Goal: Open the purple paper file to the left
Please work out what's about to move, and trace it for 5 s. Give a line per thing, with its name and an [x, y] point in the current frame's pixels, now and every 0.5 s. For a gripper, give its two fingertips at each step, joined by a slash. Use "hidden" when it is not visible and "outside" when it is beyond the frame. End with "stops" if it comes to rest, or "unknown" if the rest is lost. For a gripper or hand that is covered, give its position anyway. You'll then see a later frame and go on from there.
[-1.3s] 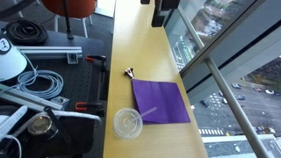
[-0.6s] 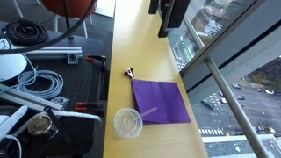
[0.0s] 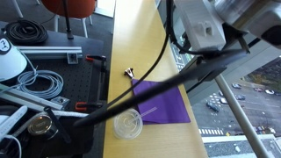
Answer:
purple paper file: [160, 101] [160, 101] [160, 101] [160, 101] [160, 101] [160, 100] [159, 101] [169, 110] [176, 113] [175, 107] [174, 102]
gripper: [189, 78]/[180, 54] [180, 127]/[177, 99] [177, 141]/[176, 114] [165, 134]/[165, 111] [153, 128]/[155, 108] [146, 122]/[147, 106] [145, 115]/[145, 110] [170, 113]/[169, 113] [191, 107]/[190, 107] [175, 83]/[175, 83] [151, 71]/[151, 71]

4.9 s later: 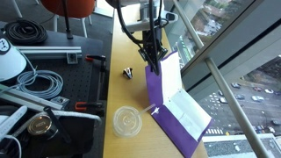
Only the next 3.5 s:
purple paper file: [174, 102] [171, 101] [167, 100] [164, 100] [162, 100] [160, 98] [159, 99] [159, 100]
gripper: [154, 72]/[153, 72] [142, 63]/[141, 63] [142, 53]/[142, 53] [145, 61]/[145, 61] [144, 57]/[144, 57] [144, 54]/[142, 53] [157, 41]/[151, 37] [170, 46]/[161, 36]

